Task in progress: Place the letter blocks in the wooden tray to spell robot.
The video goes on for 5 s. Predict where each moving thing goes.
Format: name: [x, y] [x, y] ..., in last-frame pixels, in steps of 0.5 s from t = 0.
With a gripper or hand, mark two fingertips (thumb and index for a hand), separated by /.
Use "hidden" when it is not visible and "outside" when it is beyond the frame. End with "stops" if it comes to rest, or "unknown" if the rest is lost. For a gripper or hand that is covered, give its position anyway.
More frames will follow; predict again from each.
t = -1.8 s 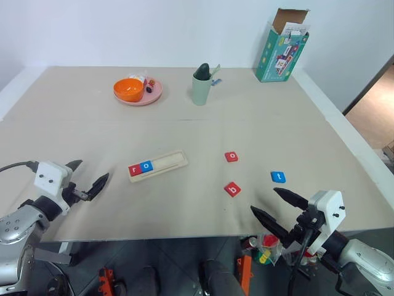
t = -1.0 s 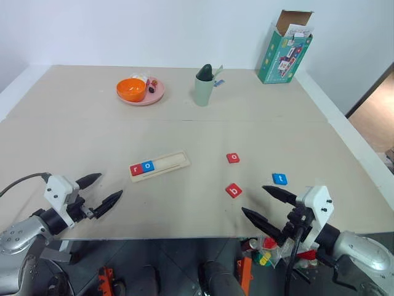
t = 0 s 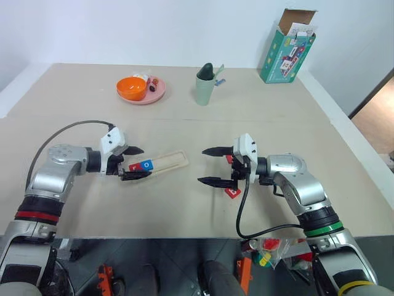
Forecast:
wooden tray: [159, 166] [159, 166] [159, 166] [158, 165] [157, 164] [173, 168] [186, 173] stops
red letter r block: [135, 170] [135, 169] [135, 168] [135, 168] [134, 167] [150, 168] [163, 170] stops
blue letter o block: [147, 166] [147, 166] [147, 165] [146, 165] [145, 164] [161, 167] [174, 170] stops
left gripper: [144, 152]/[151, 173] [148, 152]/[155, 173] [151, 152]/[158, 173] [152, 155]/[158, 175] [151, 155]/[157, 174] [167, 158]/[170, 178] [181, 162]/[182, 183] [175, 159]/[175, 182] [171, 163]/[173, 189] [172, 174]/[178, 204] [171, 176]/[179, 205]
right gripper: [202, 152]/[198, 179] [202, 153]/[197, 179] [202, 153]/[196, 180] [202, 153]/[197, 180] [202, 153]/[197, 180] [210, 153]/[203, 180] [216, 153]/[209, 179] [220, 153]/[214, 179] [220, 160]/[219, 187] [218, 172]/[223, 200] [219, 178]/[224, 196]

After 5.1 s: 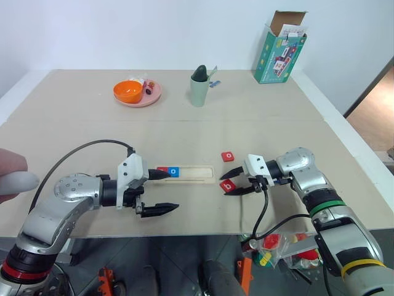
red letter b block: [227, 186] [227, 181] [227, 181] [228, 181] [228, 181] [228, 181] [228, 181] [229, 181] [231, 189] [235, 185] [238, 182]
left gripper: [171, 175]/[179, 205] [174, 179]/[180, 210] [174, 180]/[180, 210] [173, 174]/[183, 204] [175, 175]/[185, 204] [177, 176]/[187, 206] [179, 178]/[188, 208] [179, 178]/[188, 208] [180, 182]/[188, 213] stops
right gripper: [219, 179]/[224, 194] [220, 183]/[222, 190] [223, 154]/[223, 178] [230, 161]/[215, 176] [233, 166]/[215, 179] [233, 166]/[215, 178] [235, 169]/[216, 182] [233, 175]/[221, 184] [236, 185]/[224, 191] [240, 182]/[229, 188] [253, 161]/[231, 171]
human hand on the left: [26, 168]/[17, 194] [19, 175]/[6, 203] outside outside outside outside outside outside outside outside outside

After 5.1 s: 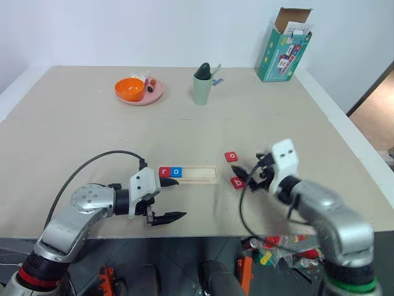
red letter b block: [238, 183] [238, 183] [238, 183] [236, 180] [234, 178] [217, 168] [201, 170] [188, 171] stops
left gripper: [179, 183]/[187, 213] [180, 183]/[187, 214] [178, 184]/[185, 215] [176, 183]/[185, 213] [175, 181]/[184, 211] [163, 175]/[175, 201] [157, 174]/[170, 198] [152, 173]/[166, 195] [154, 175]/[168, 198] stops
right gripper: [257, 155]/[231, 166] [235, 167]/[235, 194] [231, 173]/[236, 198] [230, 174]/[232, 191] [229, 172]/[229, 185] [213, 161]/[212, 174] [197, 163]/[196, 176] [184, 165]/[183, 177] [183, 165]/[182, 178] [181, 166]/[180, 178] [181, 163]/[180, 180]
human hand on the left: outside [27, 188]/[5, 219] [52, 180]/[33, 209] outside outside outside outside outside outside outside outside

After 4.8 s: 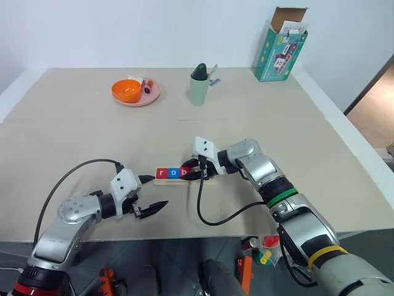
red letter o block: hidden hidden hidden [228, 157] [231, 167] [235, 177] [234, 175] [230, 178] stops
left gripper: [155, 178]/[169, 201] [155, 178]/[169, 201] [166, 173]/[175, 200] [171, 165]/[178, 195] [170, 162]/[178, 191] [169, 159]/[178, 188] [169, 159]/[178, 188] [170, 160]/[178, 189] [170, 160]/[178, 190] [171, 162]/[179, 191] [167, 163]/[176, 193]
right gripper: [181, 166]/[180, 178] [181, 160]/[179, 184] [216, 154]/[203, 160] [237, 152]/[219, 149] [239, 163]/[224, 163] [241, 174]/[229, 178] [239, 173]/[227, 177] [236, 174]/[224, 180] [245, 150]/[226, 163] [230, 165]/[230, 192] [225, 168]/[229, 194]

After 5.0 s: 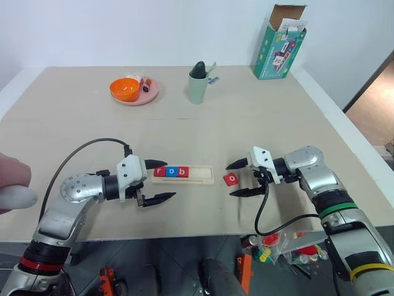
red letter o block: [230, 179] [220, 173] [210, 166] [197, 163] [196, 173] [193, 173] [192, 172] [194, 173] stops
left gripper: [167, 163]/[176, 193] [161, 162]/[172, 190] [155, 161]/[167, 186] [150, 160]/[163, 184] [151, 159]/[165, 183] [153, 160]/[166, 184] [154, 161]/[167, 185] [155, 162]/[168, 186] [168, 167]/[178, 195] [178, 169]/[184, 200] [179, 168]/[185, 200]
right gripper: [225, 168]/[229, 194] [217, 164]/[219, 185] [209, 159]/[210, 175] [198, 158]/[196, 170] [197, 166]/[196, 179] [193, 166]/[192, 179] [193, 166]/[192, 178] [195, 157]/[192, 176] [245, 148]/[230, 157] [279, 155]/[258, 156] [282, 172]/[263, 173]

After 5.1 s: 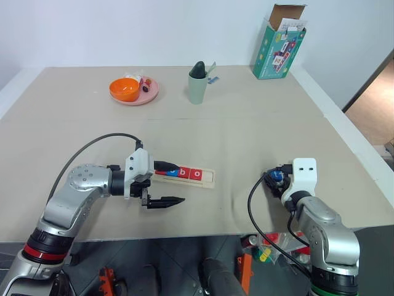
blue letter t block: [276, 176] [245, 175] [231, 176] [228, 178] stops
left gripper: [180, 168]/[185, 199] [178, 168]/[184, 199] [176, 168]/[182, 198] [176, 168]/[182, 198] [174, 168]/[181, 199] [171, 170]/[178, 200] stops
right gripper: [282, 173]/[267, 175] [251, 172]/[238, 176] [237, 172]/[227, 181] [233, 170]/[229, 191] [227, 167]/[229, 192] [222, 168]/[224, 189] stops
human hand on the left: outside outside outside outside [16, 178]/[4, 207] [32, 171]/[15, 199] [40, 176]/[22, 205] [46, 175]/[26, 202] [44, 176]/[25, 203] [47, 183]/[25, 210] [42, 188]/[18, 217]

